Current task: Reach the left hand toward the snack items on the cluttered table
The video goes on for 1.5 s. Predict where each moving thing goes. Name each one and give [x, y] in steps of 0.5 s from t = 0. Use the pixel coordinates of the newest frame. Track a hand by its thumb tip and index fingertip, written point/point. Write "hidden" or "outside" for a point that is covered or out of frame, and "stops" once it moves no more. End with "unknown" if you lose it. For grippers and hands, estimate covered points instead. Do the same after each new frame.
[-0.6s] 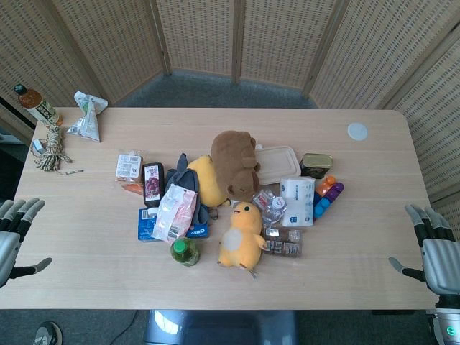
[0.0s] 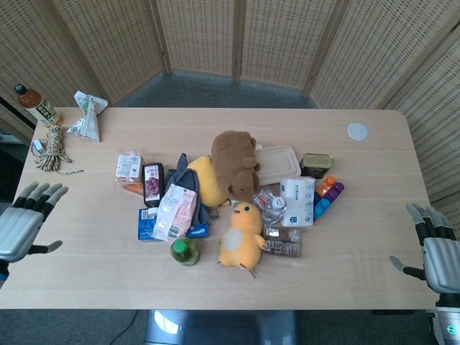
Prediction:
left robot hand: [62, 242]/[68, 188] [97, 199]/[118, 155] [123, 183]/[143, 147] [131, 181]/[144, 153]
right robot hand: [390, 257]/[408, 205] [399, 254]/[419, 203] [410, 250]/[433, 201] [411, 251]/[435, 201]

